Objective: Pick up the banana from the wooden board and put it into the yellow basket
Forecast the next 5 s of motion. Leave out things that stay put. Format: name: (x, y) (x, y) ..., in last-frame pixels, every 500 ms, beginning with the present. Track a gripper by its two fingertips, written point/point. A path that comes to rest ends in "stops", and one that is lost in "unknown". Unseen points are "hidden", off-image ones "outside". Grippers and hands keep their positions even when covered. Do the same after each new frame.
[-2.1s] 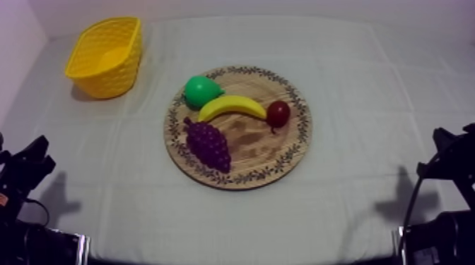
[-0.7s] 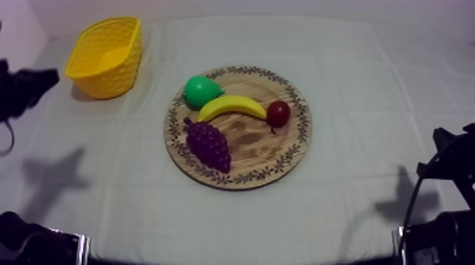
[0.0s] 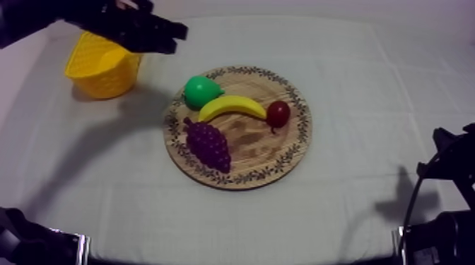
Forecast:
robot's left gripper: (172, 53)/(172, 53) (217, 68)/(217, 68) (224, 82)/(224, 82) (231, 88)/(232, 89) (231, 84)/(232, 86) (230, 85)/(231, 86) (213, 91)/(221, 104) (210, 92)/(225, 123) (231, 95)/(243, 127) (234, 94)/(246, 123) (232, 96)/(244, 123)

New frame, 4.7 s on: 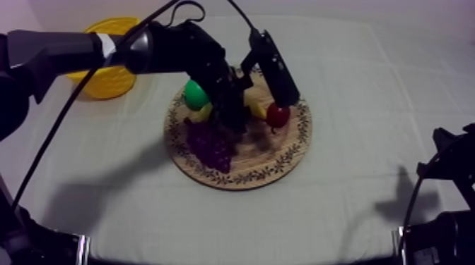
yellow toy banana: (232, 107) (232, 108) (232, 110) (236, 107) (230, 93) (188, 42) (136, 14) (86, 22) (95, 36) (103, 51) (111, 62)
purple toy grapes: (208, 145) (208, 145) (208, 145) (218, 150) (227, 154) stops
red toy cherry: (278, 115) (277, 115) (277, 115) (276, 122) (273, 128) (263, 126) (264, 120) (276, 113) stops
robot's left gripper: (232, 95)/(244, 123) (232, 98)/(244, 124) (232, 99)/(243, 122) (235, 102)/(243, 117) (238, 85)/(247, 100) (217, 34)/(229, 47) outside (80, 21)/(93, 23) (92, 39)/(104, 42) (88, 35)/(105, 39) (34, 17)/(39, 16)

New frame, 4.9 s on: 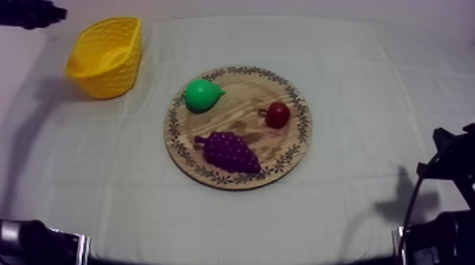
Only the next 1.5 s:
robot's left gripper: (50, 18)/(56, 19) (2, 50)/(2, 50) (22, 112)/(23, 112) (46, 137)/(46, 137)

